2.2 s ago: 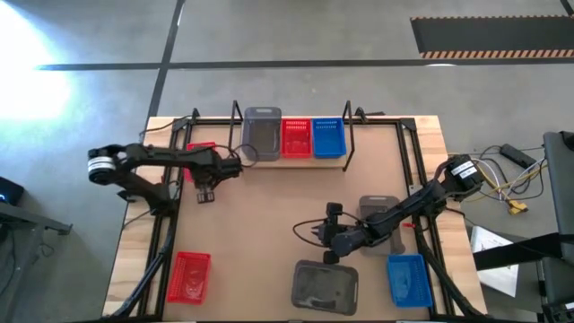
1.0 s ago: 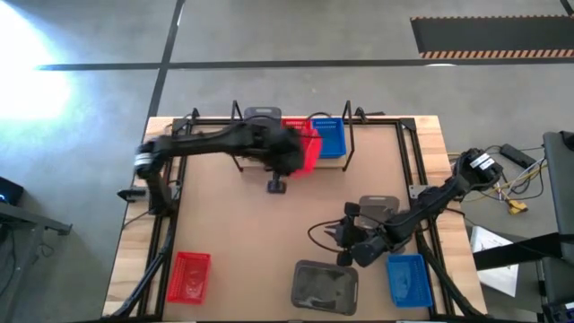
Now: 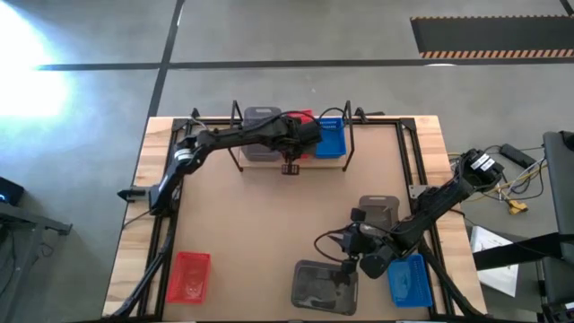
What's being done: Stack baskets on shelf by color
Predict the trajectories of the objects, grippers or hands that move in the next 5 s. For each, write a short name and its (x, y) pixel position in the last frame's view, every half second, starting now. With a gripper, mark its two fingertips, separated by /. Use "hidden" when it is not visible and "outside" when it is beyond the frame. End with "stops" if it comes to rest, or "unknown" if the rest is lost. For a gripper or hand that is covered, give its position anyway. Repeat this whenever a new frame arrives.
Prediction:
robot's left gripper: (294, 148)/(294, 148) (295, 147)/(295, 148) (295, 144)/(295, 149) (304, 144)/(304, 147) (301, 140)/(301, 140) (301, 144)/(301, 144) (300, 140)/(300, 148) (267, 150)/(269, 159) (259, 191)/(259, 199) (263, 227)/(263, 236) (266, 257)/(264, 266)
robot's right gripper: (328, 236)/(328, 234) (328, 236)/(328, 234) (328, 236)/(328, 234) (328, 236)/(328, 234) (328, 236)/(328, 234) (328, 236)/(328, 234) (328, 236)/(328, 234) (333, 229)/(333, 227) (320, 240)/(321, 236) (312, 257)/(314, 246) (309, 275)/(310, 266)

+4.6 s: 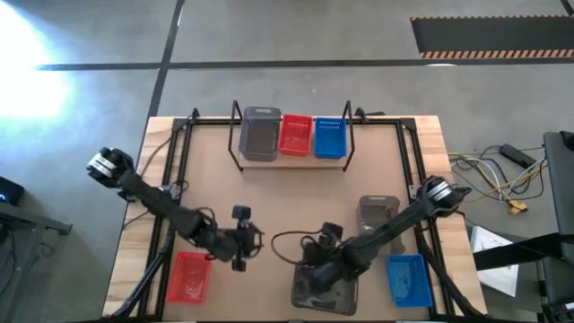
dark gray translucent basket: (325, 287) (324, 287) (323, 288) (309, 258) (287, 245) (275, 237) (278, 235) (278, 234) (260, 216) (258, 164) (257, 122)
robot's left gripper: (265, 235)/(265, 244) (264, 257)/(263, 266) (261, 260)/(261, 270) (258, 256)/(259, 266) (249, 270)/(249, 280) (253, 270)/(251, 279) (259, 255)/(255, 263) (264, 256)/(262, 261) (261, 249)/(261, 249) (260, 161)/(260, 161) (263, 149)/(263, 149)
robot's right gripper: (312, 261)/(315, 250) (310, 279)/(311, 270) (311, 276)/(311, 270) (284, 246)/(283, 245) (254, 228)/(251, 222) (289, 269)/(287, 261) (312, 301)/(313, 294) (307, 290)/(309, 283) stops

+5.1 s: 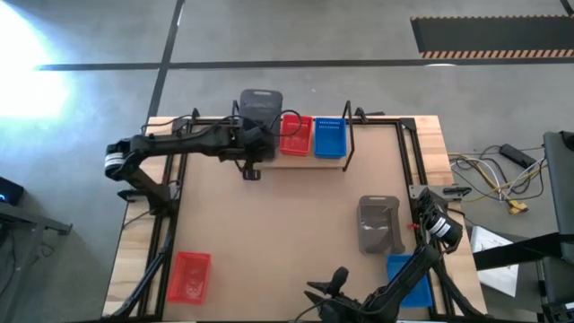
dark gray translucent basket: (259, 122) (258, 128) (257, 135) stops
red plastic basket: (189, 277) (189, 277) (189, 277) (189, 277) (189, 277) (189, 277) (200, 273) (253, 257) (291, 222) (295, 214) (295, 214)
robot's left gripper: (263, 148)/(263, 148) (259, 151)/(259, 151) (261, 151)/(261, 156) (257, 148)/(258, 157) (231, 228)/(229, 238) (185, 299)/(183, 309) (197, 294)/(197, 300) (253, 281)/(253, 281) (297, 241)/(297, 242) (296, 232)/(296, 242) (257, 257)/(259, 269)
robot's right gripper: (305, 290)/(307, 283) (305, 290)/(308, 283) (305, 290)/(308, 283) (305, 290)/(308, 283) (307, 290)/(309, 283) (305, 286)/(307, 279) (304, 285)/(306, 278) (310, 295)/(312, 287) (323, 303)/(325, 295) (315, 282)/(317, 275) (294, 259)/(296, 249)

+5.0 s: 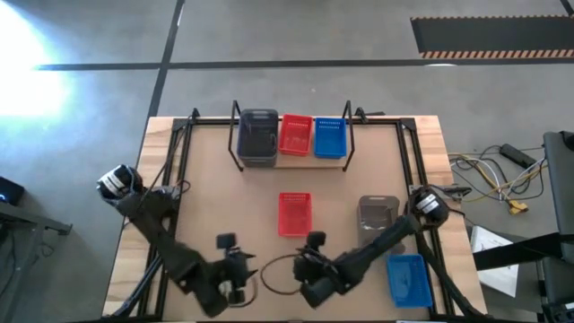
red plastic basket: (295, 214) (295, 214) (293, 207) (296, 127) (296, 129) (297, 135) (299, 141) (299, 142) (298, 140) (295, 139) (293, 138)
robot's right gripper: (294, 259)/(296, 249) (289, 236)/(290, 228) (291, 225)/(291, 225) (291, 144)/(291, 144) (292, 142)/(292, 142) (294, 152)/(294, 152) (294, 156)/(295, 148) (296, 162)/(297, 153) (301, 157)/(301, 152) (301, 155)/(301, 154) (297, 153)/(297, 152)

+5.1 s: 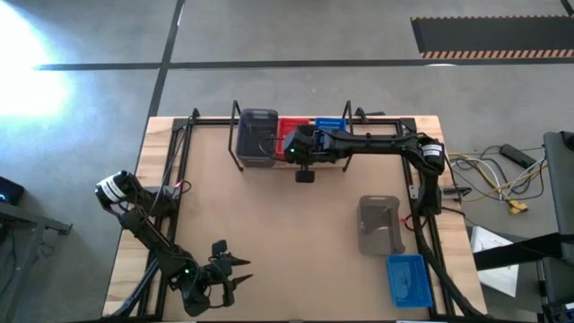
blue plastic basket: (409, 280) (409, 280) (409, 280) (409, 280) (409, 280) (401, 280) (362, 281) (323, 282) (313, 159) (330, 126) (330, 136)
robot's right gripper: (297, 153)/(297, 152) (300, 156)/(300, 150) (315, 184)/(316, 179) (352, 258)/(352, 256) (401, 315)/(402, 307) (406, 315)/(406, 304) outside/(397, 321) (328, 307)/(328, 307) (310, 183)/(310, 183) (322, 142)/(322, 142) (323, 151)/(323, 151)

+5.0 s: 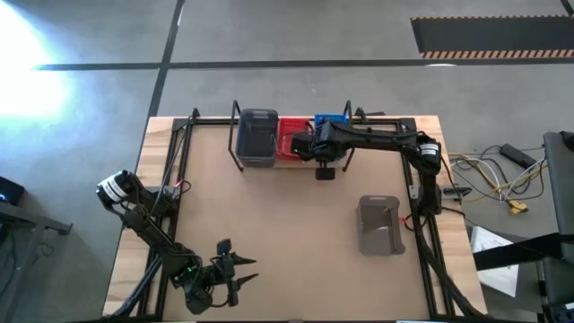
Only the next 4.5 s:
gray translucent basket: (380, 225) (380, 225) (380, 225) (380, 225) (379, 227) (358, 234) (294, 230) (255, 221) stops
robot's left gripper: (256, 263)/(258, 274) (257, 263)/(258, 274) (257, 263)/(258, 274) (257, 263)/(258, 274) (258, 261)/(260, 272) (258, 262)/(260, 273) (249, 271)/(250, 283) (244, 273)/(244, 286) (244, 273)/(244, 286) (250, 261)/(251, 273)
robot's right gripper: (323, 151)/(323, 151) (322, 154)/(322, 149) (321, 187)/(321, 180) (366, 254)/(366, 248) (387, 262)/(387, 252) (349, 266)/(349, 266) (282, 262)/(282, 262) (244, 252)/(244, 248) (271, 253)/(269, 244) (310, 278)/(311, 274)

